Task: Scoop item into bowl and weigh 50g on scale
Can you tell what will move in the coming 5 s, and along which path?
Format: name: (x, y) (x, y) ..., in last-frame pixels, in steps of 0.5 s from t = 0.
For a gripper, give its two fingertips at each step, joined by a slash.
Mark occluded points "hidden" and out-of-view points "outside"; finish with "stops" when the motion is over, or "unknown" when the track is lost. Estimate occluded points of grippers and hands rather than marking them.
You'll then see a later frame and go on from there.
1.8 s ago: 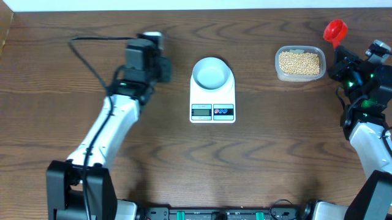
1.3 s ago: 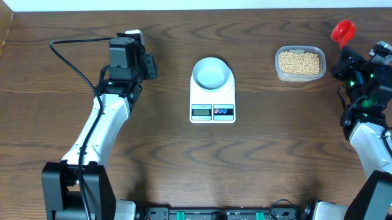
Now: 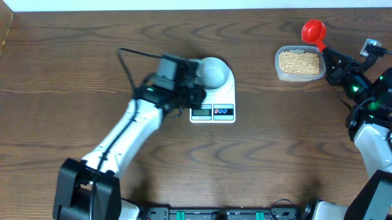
red measuring scoop: (315, 34) (318, 34) (318, 34) (318, 34) (318, 34) (318, 35) (318, 35) (319, 35) (324, 38) (330, 40) (336, 39)
robot's left gripper: (206, 96)/(207, 96) (213, 107)/(214, 108) (216, 108)/(216, 108) (218, 108)/(219, 109) (218, 109)/(219, 110) (218, 109)/(219, 109) (219, 109)/(219, 110) (218, 100)/(219, 101) (172, 68)/(173, 68) (79, 64)/(80, 63) (90, 62)/(91, 61)
robot's right gripper: (325, 50)/(325, 50) (327, 50)/(327, 50) (327, 50)/(327, 50) (327, 50)/(327, 50) (327, 50)/(327, 50) (327, 51)/(327, 51) (327, 51)/(327, 51) (327, 51)/(327, 51) (327, 50)/(327, 50) (337, 52)/(337, 52) (343, 52)/(343, 52)

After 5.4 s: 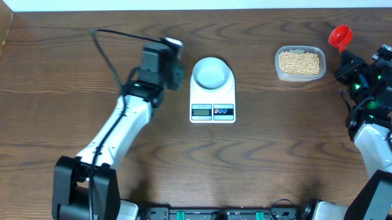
red measuring scoop: (341, 38) (341, 38) (340, 39) (339, 41) (338, 43) (338, 43) (336, 43) (335, 44) stops
robot's left gripper: (173, 65)/(174, 66) (206, 96)/(207, 97) (214, 104)/(215, 105) (220, 102)/(220, 103) (216, 103)/(217, 103) (218, 109)/(219, 109) (219, 111)/(220, 112) (219, 110)/(220, 111) (219, 111)/(220, 111) (219, 111)/(219, 112) (218, 107)/(219, 108)
robot's right gripper: (345, 52)/(345, 52) (345, 52)/(345, 52) (344, 53)/(344, 53) (342, 56)/(342, 56) (342, 56)/(342, 56) (342, 56)/(342, 56) (340, 56)/(340, 56) stops

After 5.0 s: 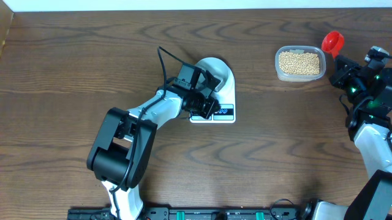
red measuring scoop: (333, 45) (333, 45) (331, 40) (329, 35) (321, 34) (324, 33) (318, 34) (295, 42) (295, 42) (295, 40) (284, 54)
robot's left gripper: (218, 107)/(219, 108) (213, 105)/(214, 105) (184, 78)/(188, 80) (143, 68)/(169, 73) (136, 71)/(163, 76) (141, 88)/(165, 96) (150, 104)/(168, 124) (149, 91)/(167, 114) stops
robot's right gripper: (338, 57)/(338, 57) (338, 57)/(338, 57) (340, 54)/(340, 54) (338, 49)/(338, 49) (317, 47)/(317, 47) (328, 47)/(328, 47) (322, 47)/(322, 47) (301, 55)/(301, 55) (303, 55)/(303, 55) (303, 55)/(303, 55) (297, 58)/(297, 58)

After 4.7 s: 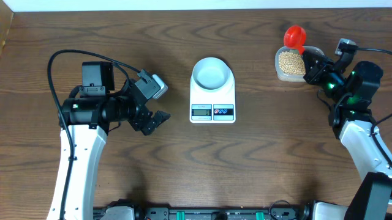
red measuring scoop: (296, 40) (276, 63) (306, 56) hidden hidden (300, 61) (299, 61) (299, 63) (298, 64) (299, 64) (305, 63)
robot's right gripper: (304, 53)/(304, 53) (287, 72)/(287, 72) (311, 63)/(311, 63) (309, 67)/(309, 67) (302, 72)/(302, 72) (303, 72)/(303, 72) (301, 72)/(301, 72) (302, 72)/(302, 72) (307, 73)/(307, 73) (303, 74)/(303, 74) (313, 72)/(313, 72)

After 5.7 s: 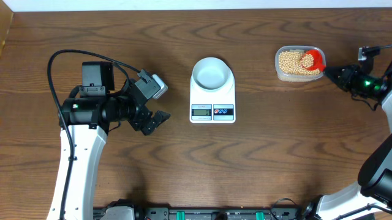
red measuring scoop: (313, 61) (313, 59) (313, 57) (277, 45) (245, 48) (228, 54) (222, 59) (219, 63) stops
robot's right gripper: (326, 70)/(326, 70) (329, 69)/(329, 69) (325, 66)/(325, 66) (291, 53)/(291, 53) (259, 55)/(259, 55) (243, 60)/(243, 60) (237, 65)/(237, 65) (235, 68)/(235, 68) (232, 70)/(232, 70) stops

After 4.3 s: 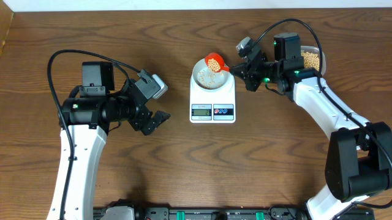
red measuring scoop: (217, 64) (217, 63) (216, 63) (215, 63) (214, 64) (214, 61) (217, 54) (221, 46) (224, 45) (230, 38) (238, 35)
robot's right gripper: (231, 70)/(231, 70) (232, 69)/(232, 69) (232, 69)/(232, 69) (231, 70)/(231, 70) (230, 71)/(230, 71) (230, 69)/(230, 69) (236, 59)/(236, 59) (241, 54)/(241, 54) (240, 56)/(240, 56) (247, 49)/(247, 49) (254, 47)/(254, 47)

